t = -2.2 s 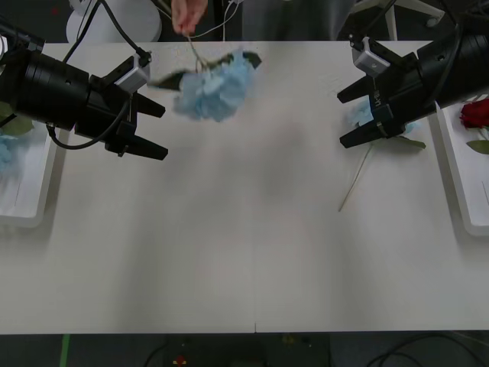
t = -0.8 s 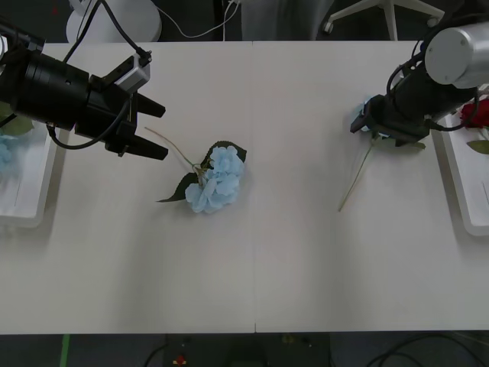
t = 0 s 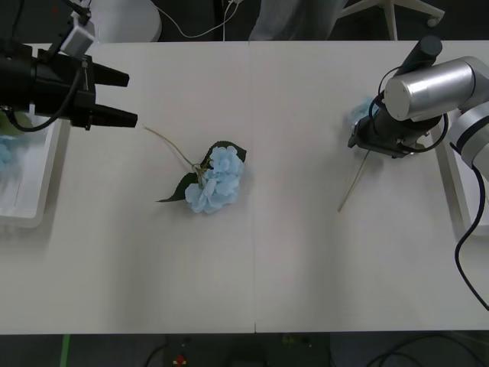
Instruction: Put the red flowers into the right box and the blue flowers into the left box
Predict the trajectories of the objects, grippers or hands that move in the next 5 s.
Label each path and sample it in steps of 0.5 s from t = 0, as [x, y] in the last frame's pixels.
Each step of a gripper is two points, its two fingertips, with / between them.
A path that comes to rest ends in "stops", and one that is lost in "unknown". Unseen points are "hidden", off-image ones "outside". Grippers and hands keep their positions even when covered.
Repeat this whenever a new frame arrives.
blue hydrangea with straight stem: [377, 139] [376, 140] [367, 134] [356, 125] [345, 116] [307, 79] [270, 39] [237, 17] [217, 17] [216, 20] [215, 23]
robot's left gripper: [133, 116]/[126, 80] [123, 71]/[110, 39] [128, 105]/[112, 72] [73, 105]/[60, 63] [68, 93]/[28, 69] [109, 85]/[64, 59] [62, 152]/[56, 102] [65, 134]/[76, 87] [121, 135]/[143, 97] [151, 161]/[177, 130] [174, 173]/[192, 140]
robot's right gripper: [352, 144]/[390, 154] [350, 149]/[388, 159] [357, 152]/[380, 158] [368, 155]/[368, 155] [350, 135]/[351, 135] [305, 95]/[305, 95] [265, 54]/[265, 54] [231, 37]/[231, 36] [208, 37]/[208, 37] [204, 42]/[205, 42] [205, 42]/[205, 42]

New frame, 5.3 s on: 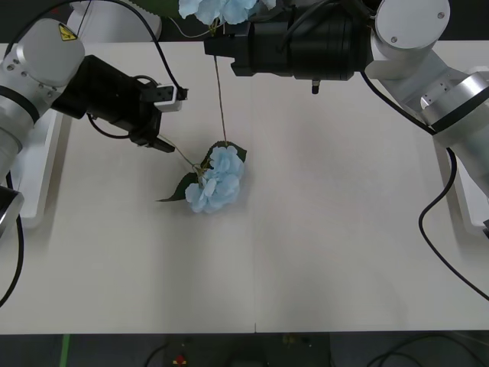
blue hydrangea with straight stem: [215, 24] [215, 24] [215, 23] [215, 23] [214, 22] [213, 23] [210, 25] [184, 21] [105, 29] hidden hidden
robot's left gripper: [173, 145]/[177, 107] [141, 110]/[129, 93] [165, 89]/[158, 88] [168, 99]/[170, 99] [216, 97]/[215, 96] [234, 99]/[234, 99] [235, 98]/[235, 98] [213, 94]/[213, 94] [75, 102]/[75, 102] outside outside
robot's right gripper: [205, 42]/[205, 42] [205, 42]/[205, 42] [205, 40]/[205, 40] [205, 39]/[205, 39] [205, 38]/[205, 38] [205, 38]/[205, 38] [203, 36]/[207, 35] [191, 34]/[219, 28] [204, 55]/[229, 43] [304, 106]/[310, 69] [335, 114]/[334, 71]

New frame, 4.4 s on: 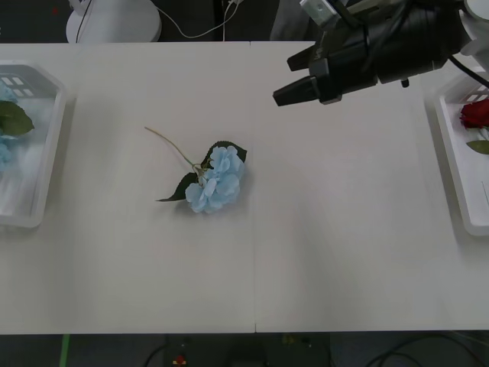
blue hydrangea with curved stem: [205, 175] [205, 175] [205, 175] [205, 175] [205, 175] [205, 175] [204, 175] [203, 176] [201, 175] [166, 120] [140, 78]
robot's left gripper: outside outside outside outside [64, 119]/[69, 74] [141, 134]/[165, 103] [163, 174]/[188, 147] [172, 180]/[192, 157] [182, 166]/[182, 166] [167, 129]/[167, 129] [45, 76]/[45, 75]
robot's right gripper: [282, 98]/[293, 66] [335, 113]/[333, 69] [346, 119]/[345, 77] stops

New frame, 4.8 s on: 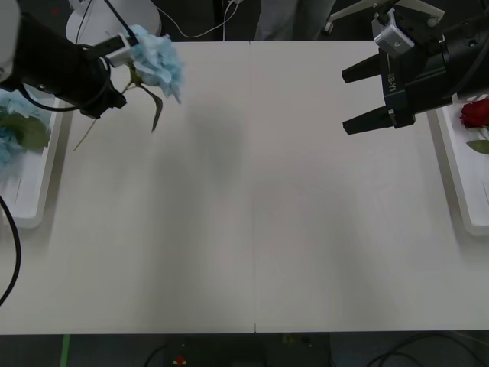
red rose with bare stem: hidden hidden hidden [320, 152] [307, 166] stops
robot's left gripper: [118, 99]/[118, 99] outside outside outside outside outside outside [69, 96]/[50, 98] [87, 113]/[63, 107] [68, 141]/[34, 142] [68, 157]/[34, 140]
robot's right gripper: [344, 123]/[343, 78] [344, 123]/[343, 78] [344, 123]/[343, 78] [344, 123]/[343, 78] [344, 123]/[343, 78] [353, 122]/[353, 77] [350, 123]/[360, 94] [337, 124]/[369, 122] [322, 144]/[363, 143] [302, 151]/[344, 148] [295, 158]/[334, 157]

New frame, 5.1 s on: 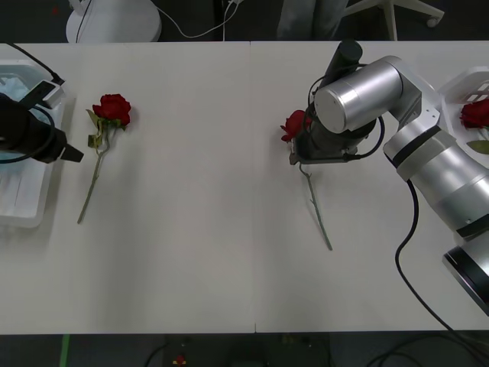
red rose with bare stem: [306, 167] [306, 167] [306, 167] [312, 167] [331, 137] hidden hidden hidden hidden hidden hidden
red rose with leaves: [104, 146] [104, 146] [104, 146] [104, 146] [104, 146] [115, 142] [136, 131] [175, 93] [206, 62] [206, 57] [227, 67]
robot's left gripper: [79, 156]/[46, 140] [114, 161]/[81, 150] [122, 166]/[88, 158] [125, 177]/[93, 171] [118, 178]/[95, 173] [105, 171]/[105, 171] [128, 154]/[128, 153] [186, 122]/[185, 122] [209, 93]/[209, 93] [209, 95]/[209, 94] [232, 106]/[232, 105]
robot's right gripper: [293, 160]/[332, 158] [286, 165]/[324, 164] [294, 169]/[320, 166] [307, 168]/[308, 168] [328, 133]/[329, 133] [486, 64]/[486, 64] outside outside outside outside outside

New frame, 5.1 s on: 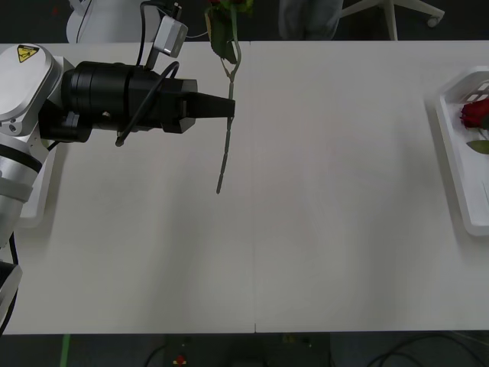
red rose with leaves: [231, 69] [234, 70] [234, 70] [234, 70] [234, 70] [234, 70] [234, 70] [234, 70] [235, 73] [236, 80] [236, 80]
robot's right gripper: [479, 122]/outside [397, 149]/[410, 147] [356, 169]/[360, 168] [300, 178]/[304, 174] [238, 176]/[247, 174] [203, 162]/[217, 163] [189, 159]/[205, 159] [185, 155]/[200, 155] [192, 153]/[194, 153] stops

